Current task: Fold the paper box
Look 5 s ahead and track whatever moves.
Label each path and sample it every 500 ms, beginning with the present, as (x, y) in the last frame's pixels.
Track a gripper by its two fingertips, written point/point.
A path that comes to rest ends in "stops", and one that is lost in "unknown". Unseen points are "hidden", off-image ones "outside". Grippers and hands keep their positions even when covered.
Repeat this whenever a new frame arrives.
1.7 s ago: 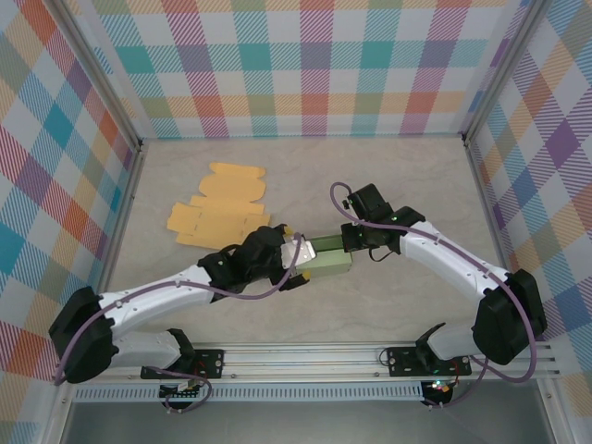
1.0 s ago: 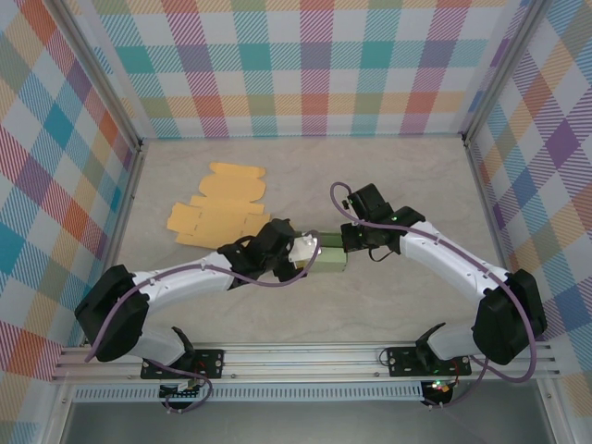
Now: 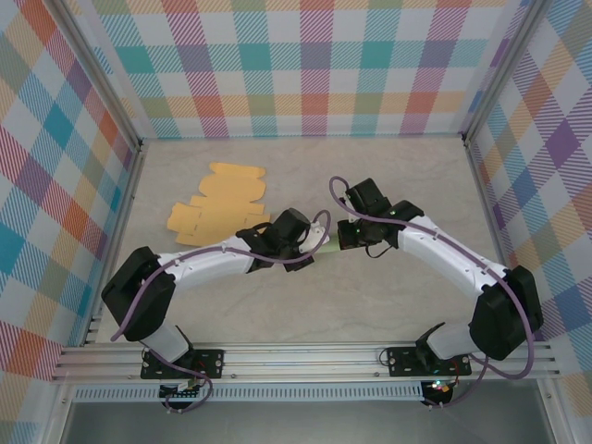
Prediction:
green paper box: (314, 242) (314, 243) (313, 241) (313, 237) (311, 237) (310, 238) (310, 238) (310, 238) (310, 237) (312, 231) (315, 225)
robot's left gripper: (299, 237)/(307, 254) (300, 238)/(309, 256) (298, 232)/(314, 260) (296, 222)/(315, 250) (281, 196)/(308, 220) (254, 212)/(271, 218) (266, 223)/(283, 230) (276, 226)/(287, 232) (281, 227)/(281, 227) stops
robot's right gripper: (342, 238)/(343, 238) (342, 237)/(344, 237) (342, 236)/(342, 235) (340, 233)/(340, 233) (339, 228)/(340, 228) (338, 226)/(339, 226) (337, 226)/(337, 226) (336, 227)/(336, 227) (336, 228)/(336, 228) (333, 228)/(340, 228) (333, 226)/(346, 225)

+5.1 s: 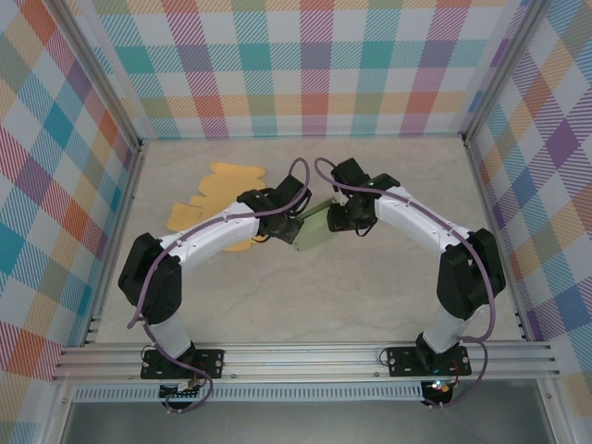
robot's left gripper: (285, 227)/(285, 227) (287, 224)/(287, 224) (288, 223)/(288, 223) (287, 223)/(287, 223) (287, 223)/(287, 223) (287, 223)/(287, 223) (287, 223)/(288, 223) (289, 223)/(290, 223) (292, 221)/(292, 221) (293, 219)/(294, 219) (295, 215)/(295, 215)
robot's right gripper: (334, 226)/(348, 224) (336, 220)/(350, 217) (337, 212)/(350, 208) (334, 206)/(345, 202) (333, 198)/(344, 194) (333, 198)/(342, 195) (332, 198)/(339, 195) (336, 207)/(339, 206) (337, 208)/(340, 207) (339, 210)/(342, 209) (341, 212)/(344, 211)

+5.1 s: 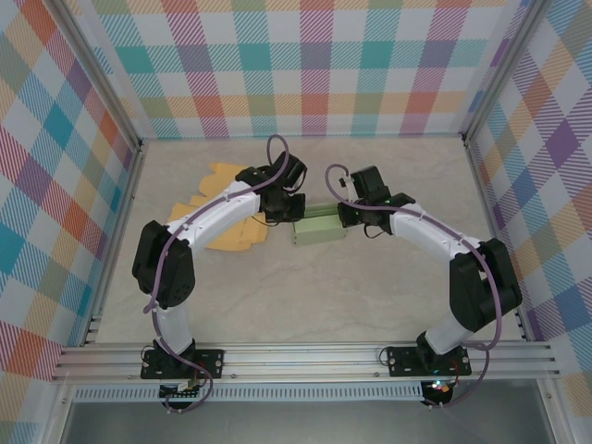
robot's left gripper: (296, 217)/(296, 216) (294, 216)/(298, 216) (284, 217)/(310, 216) (286, 209)/(313, 226) (296, 208)/(311, 239) (299, 211)/(310, 242) (302, 215)/(310, 239) (301, 216)/(308, 239) (301, 218)/(307, 238) (303, 219)/(307, 235) (304, 215)/(309, 231)
robot's right gripper: (341, 212)/(345, 211) (343, 213)/(345, 212) (339, 212)/(340, 212) (339, 212)/(340, 212) (338, 212)/(339, 212) (338, 213)/(339, 212) (336, 215)/(341, 214) (334, 219)/(346, 216) (338, 212)/(357, 209) (336, 204)/(354, 205) (338, 210)/(350, 211)

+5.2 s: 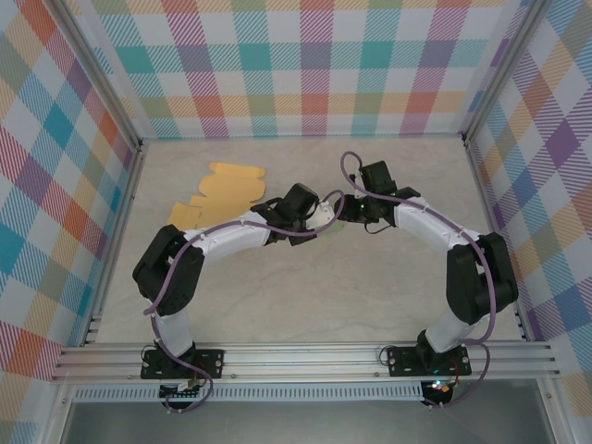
green paper box: (318, 221) (318, 222) (317, 222) (317, 222) (318, 221) (323, 225) (328, 232) (343, 227) (365, 212) (374, 206) (376, 203)
robot's left gripper: (304, 215)/(310, 231) (303, 208)/(320, 235) (281, 201)/(311, 201) (281, 226)/(302, 221) (293, 221)/(293, 221) (302, 229)/(302, 229) (318, 247)/(324, 249) (307, 244)/(325, 243) (347, 216)/(364, 214) (323, 205)/(351, 205) (210, 195)/(245, 185)
robot's right gripper: (338, 212)/(349, 213) (338, 208)/(345, 209) (338, 208)/(345, 209) (337, 208)/(345, 209) (338, 208)/(345, 209) (342, 210)/(350, 211) (359, 234)/(370, 235) (353, 214)/(379, 217) (376, 203)/(408, 211) (371, 207)/(401, 215) (301, 226)/(326, 229)

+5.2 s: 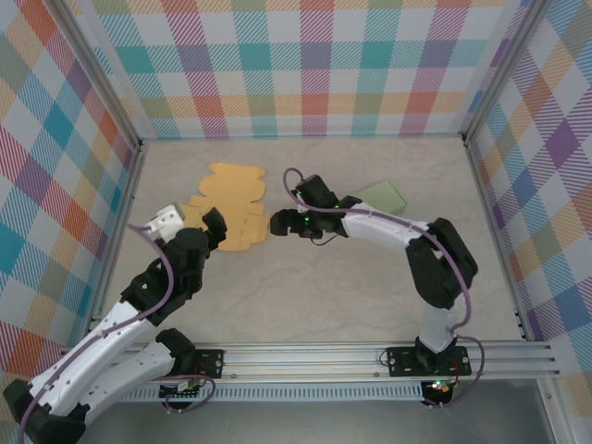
yellow paper box blank: (223, 209) (223, 209) (235, 205) (244, 204) (253, 203) (262, 203) (268, 207) (274, 210) (295, 238) (308, 240) (312, 238)
robot's left gripper: (175, 227)/(208, 210) (169, 260)/(199, 241) (189, 260)/(219, 244) (224, 256)/(246, 236) (238, 240)/(251, 224) (242, 224)/(242, 224) (234, 189)/(234, 189) (250, 191)/(250, 192) (277, 207)/(277, 207) (302, 209)/(302, 210) (301, 202)/(301, 202)
robot's right gripper: (275, 228)/(298, 230) (254, 224)/(268, 226) (271, 223)/(272, 223) (289, 226)/(289, 227) (287, 227)/(288, 227) (284, 226)/(287, 230) (299, 216)/(315, 224) (338, 198)/(361, 202) (355, 193)/(375, 198) (344, 195)/(355, 201) (334, 200)/(345, 207)

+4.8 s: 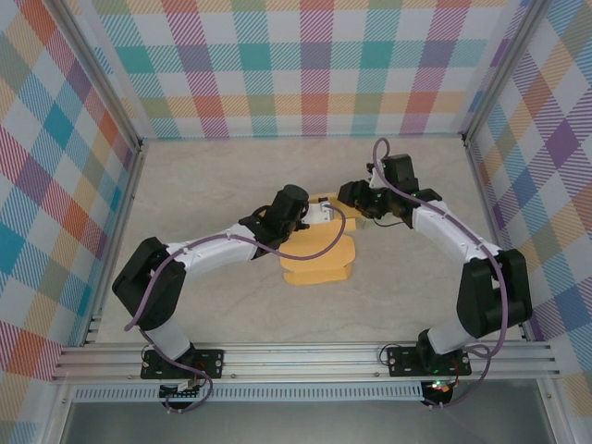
yellow paper box blank: (314, 237) (310, 239) (312, 241) (313, 243) (314, 246) (314, 249) (314, 249) (315, 248) (316, 247) (312, 249) (305, 261)
robot's left gripper: (304, 198)/(304, 198) (299, 202)/(299, 202) (301, 204)/(301, 205) (308, 212)/(308, 213) (308, 212)/(308, 212) (307, 212)/(307, 212) (304, 214)/(304, 214) (304, 214)/(304, 214) (304, 211)/(304, 212) (304, 214)/(304, 214) (298, 223)/(298, 223)
robot's right gripper: (337, 197)/(347, 204) (330, 196)/(341, 205) (333, 200)/(345, 211) (336, 199)/(347, 209) (329, 211)/(332, 213) (341, 211)/(350, 218) (351, 248)/(364, 254) (344, 237)/(358, 242) (340, 229)/(351, 234) (332, 231)/(340, 236) (345, 229)/(355, 234)

